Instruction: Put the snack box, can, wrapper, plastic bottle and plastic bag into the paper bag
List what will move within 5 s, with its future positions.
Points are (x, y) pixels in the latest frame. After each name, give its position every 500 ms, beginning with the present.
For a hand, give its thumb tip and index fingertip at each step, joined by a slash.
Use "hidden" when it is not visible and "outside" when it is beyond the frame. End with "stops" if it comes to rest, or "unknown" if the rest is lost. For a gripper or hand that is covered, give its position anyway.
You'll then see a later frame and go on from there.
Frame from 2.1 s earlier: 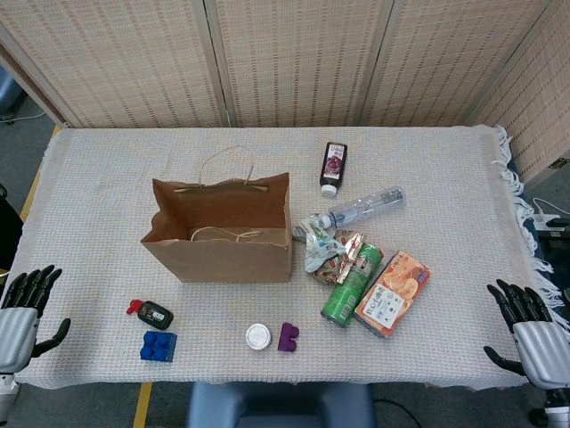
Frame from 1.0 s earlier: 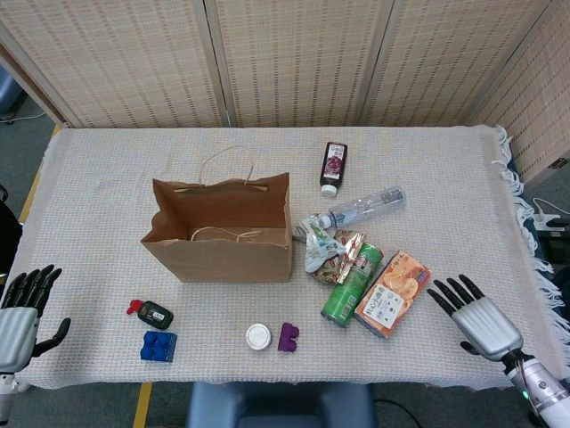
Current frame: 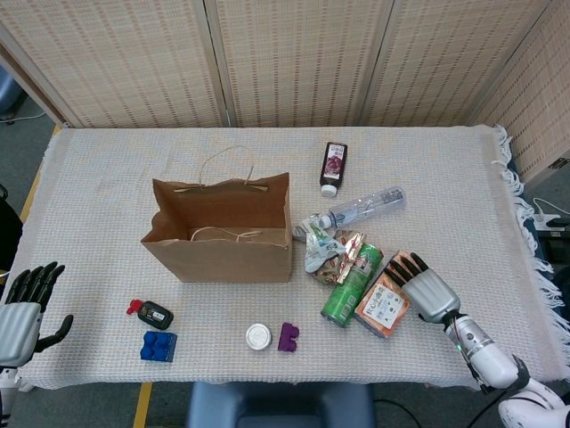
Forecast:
orange and blue snack box: (393, 293) (393, 294) (399, 300) (448, 245) (419, 181) (312, 158) (266, 178) (268, 180) (263, 188) (267, 210) (264, 242)
right robot hand: (417, 312)/(385, 270) (405, 312)/(374, 274) (411, 319)/(381, 283) (452, 275)/(439, 225) (415, 222)/(410, 156) (307, 218)/(277, 152) (292, 202)/(227, 171) (292, 197)/(233, 162) (286, 205)/(223, 167) (292, 204)/(222, 170) (297, 217)/(254, 174)

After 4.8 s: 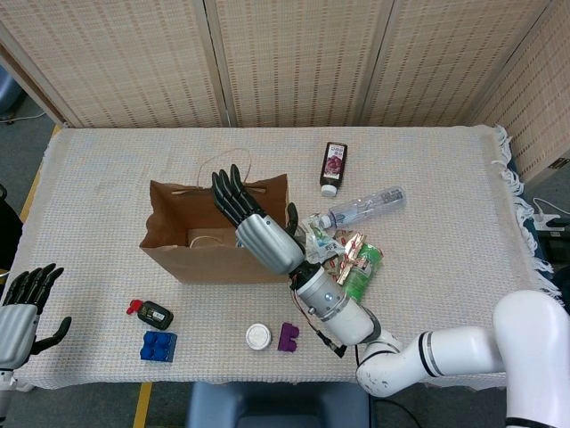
green can: (352, 285) (352, 285) (352, 285) (352, 285) (353, 285) (360, 285) (374, 280) (374, 258) (368, 202) (302, 198) (251, 207)
gold and red foil wrapper: (338, 257) (338, 257) (338, 257) (338, 257) (338, 258) (342, 264) (351, 266) (338, 272) (350, 275) stops
right robot hand: (291, 203)/(221, 170) (324, 241)/(305, 187) (402, 287)/(369, 235) (375, 304)/(352, 274) (348, 315)/(323, 288) (343, 319)/(324, 298) (364, 312)/(349, 286) (394, 283)/(374, 249) (396, 245)/(384, 198) (334, 241)/(319, 192) (285, 248)/(266, 200)

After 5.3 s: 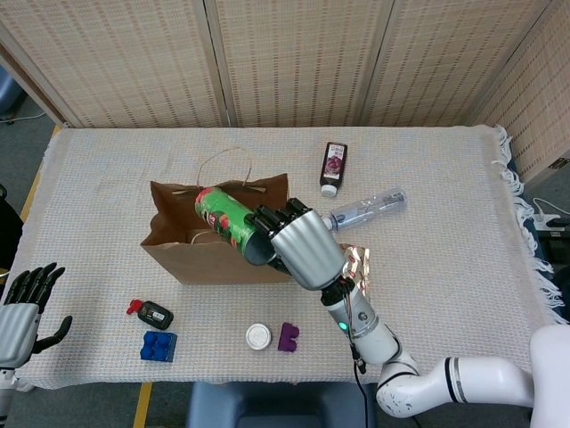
green can: (235, 225) (252, 226) (272, 221) stops
gold and red foil wrapper: (350, 275) (350, 275) (350, 275) (350, 275) (350, 275) (350, 275) (349, 274) (352, 281) (378, 275) (387, 226) (332, 190)
right robot hand: (268, 262)/(247, 217) (279, 257)/(260, 210) (297, 235)/(280, 176) (377, 262)/(361, 205) (383, 315)/(358, 262) (365, 324)/(341, 275) (356, 315)/(337, 276) (354, 305)/(341, 277) (379, 286)/(370, 259) (390, 240)/(382, 209) (336, 206)/(327, 171)

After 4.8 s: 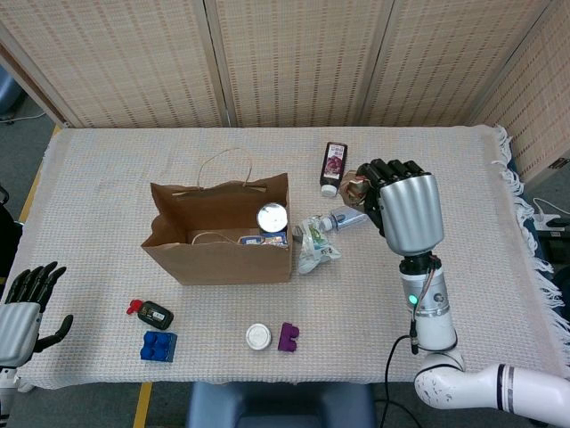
gold and red foil wrapper: (363, 189) (285, 192) (239, 198) (230, 217) (243, 226) (228, 235) stops
right robot hand: (367, 207)/(359, 171) (289, 205)/(278, 171) (241, 210)/(232, 178) (234, 225)/(226, 187) (270, 214)/(260, 152) (341, 210)/(335, 149) (388, 243)/(374, 187) (378, 247)/(367, 193) (368, 234)/(356, 189) (355, 231)/(344, 197) (360, 221)/(354, 193)

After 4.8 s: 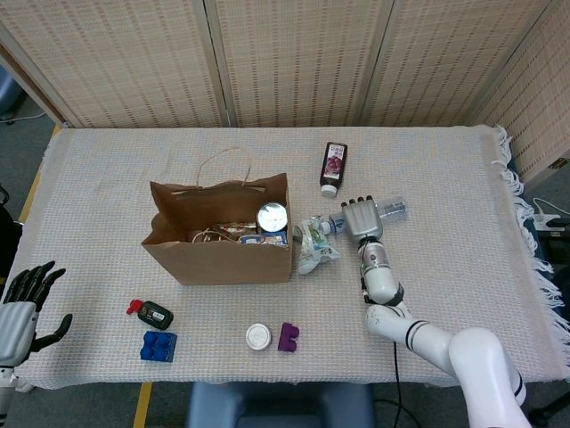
clear plastic bottle: (365, 217) (386, 194) (376, 167) (308, 179) (265, 196) (245, 211) (245, 221) (263, 215) (259, 208) (257, 201) (256, 197)
right robot hand: (353, 230)/(343, 204) (368, 210)/(366, 180) (362, 197)/(363, 149) (300, 217)/(297, 160) (259, 229)/(256, 175) (237, 237)/(236, 188) (235, 242)/(238, 188) (243, 233)/(260, 162) (233, 226)/(256, 149) (215, 217)/(233, 140) (191, 218)/(203, 141)

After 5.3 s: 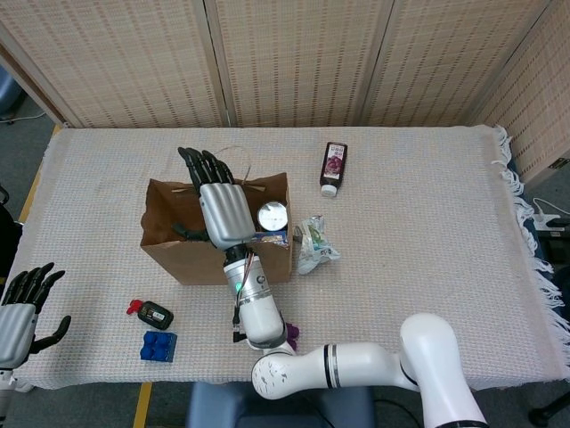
crumpled white plastic bag: (315, 245) (315, 245) (315, 245) (315, 245) (315, 246) (317, 244) (340, 217) (381, 157) (266, 175) (255, 197) (253, 220)
right robot hand: (173, 226)/(179, 149) (258, 207)/(264, 126) (343, 245)/(347, 178) (346, 268)/(342, 209) (324, 272)/(316, 222) (319, 267)/(314, 230) (342, 240)/(343, 200) (378, 189)/(389, 138) (273, 210)/(272, 156) (262, 230)/(261, 178) (258, 233)/(255, 166)

